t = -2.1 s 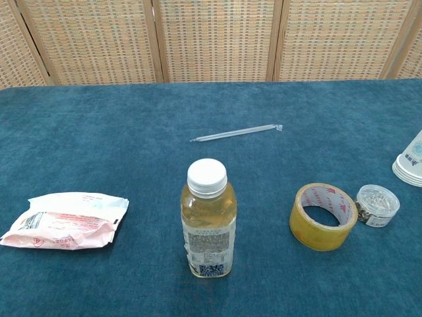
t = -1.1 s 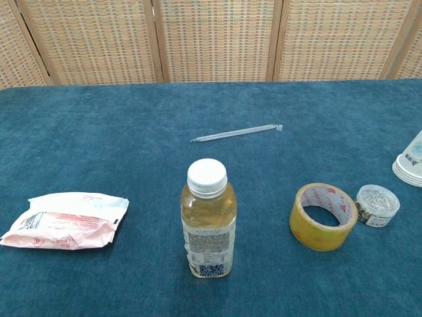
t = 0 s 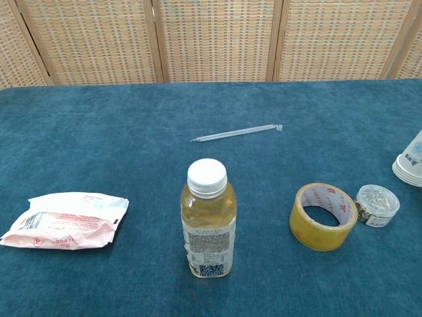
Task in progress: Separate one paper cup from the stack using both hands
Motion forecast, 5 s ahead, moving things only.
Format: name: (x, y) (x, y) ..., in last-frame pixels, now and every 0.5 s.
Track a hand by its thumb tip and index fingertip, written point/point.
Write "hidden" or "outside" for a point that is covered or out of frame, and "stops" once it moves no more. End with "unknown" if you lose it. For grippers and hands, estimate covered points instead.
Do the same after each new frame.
stack of white paper cups: (417, 158) (417, 158) (417, 159) (415, 157) (394, 136) (344, 93) (283, 52) (244, 31) (239, 28) (244, 38) (243, 39)
white paper cup with flower print: (415, 162) (415, 162) (415, 162) (413, 160) (390, 140) (338, 97) (275, 57) (236, 37) (231, 34) (236, 43) (235, 44)
left robot hand: outside outside outside outside outside outside outside outside (28, 106)/(36, 62) (58, 86)/(69, 53) (108, 76)/(121, 56)
right robot hand: outside (421, 139)/(413, 118) (421, 149)/(419, 127) (421, 153)/(420, 131) (406, 138)/(400, 112) (356, 96)/(352, 66) (294, 51)/(295, 21) (253, 26)/(259, 2) (249, 23)/(255, 0) (253, 33)/(258, 6) (253, 34)/(258, 5)

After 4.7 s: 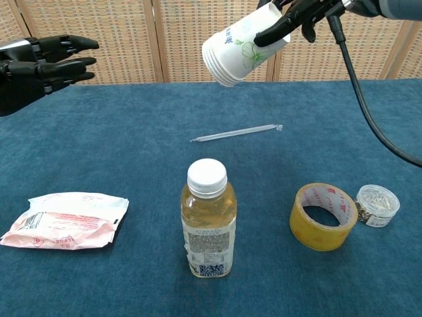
stack of white paper cups: (247, 45) (240, 34) (234, 30) (236, 39) (237, 36) (231, 30) (227, 30) (229, 35) (232, 37) (234, 37) (238, 38)
white paper cup with flower print: (239, 50) (232, 39) (226, 35) (228, 44) (229, 41) (223, 35) (219, 36) (221, 40) (224, 42) (226, 43) (222, 46)
left robot hand: (84, 67)/(98, 46) (128, 84)/(141, 65) (143, 72)/(149, 59) (160, 69)/(160, 59) (164, 70)/(164, 62) (173, 62)/(173, 54) (185, 59)/(183, 50) (194, 56)/(190, 50) (198, 55)/(194, 50) (199, 55)/(196, 50) (194, 58)/(191, 53)
right robot hand: (256, 41)/(260, 11) (251, 28)/(256, 0) (246, 22)/(253, 0) (248, 34)/(253, 4) (249, 30)/(255, 1) (244, 21)/(251, 0) (240, 21)/(248, 0) (242, 26)/(248, 0) (245, 28)/(251, 0) (247, 28)/(254, 0) (250, 29)/(257, 0)

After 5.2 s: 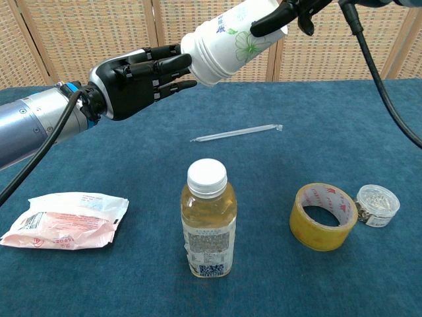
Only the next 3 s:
stack of white paper cups: (240, 38) (258, 34) (286, 39) (343, 78) (384, 117) (397, 145) (394, 162)
white paper cup with flower print: (220, 49) (196, 59) (174, 63) (134, 92) (98, 133) (92, 164) (125, 169)
left robot hand: (191, 60)/(189, 55) (173, 73)/(170, 67) (150, 77)/(148, 69) (109, 102)/(109, 90) (66, 127)/(73, 119) (40, 137)/(55, 133) outside
right robot hand: (252, 30)/(258, 1) (270, 28)/(276, 0) (297, 35)/(299, 5) (354, 80)/(350, 50) (397, 122)/(389, 92) (415, 144)/(404, 114) outside

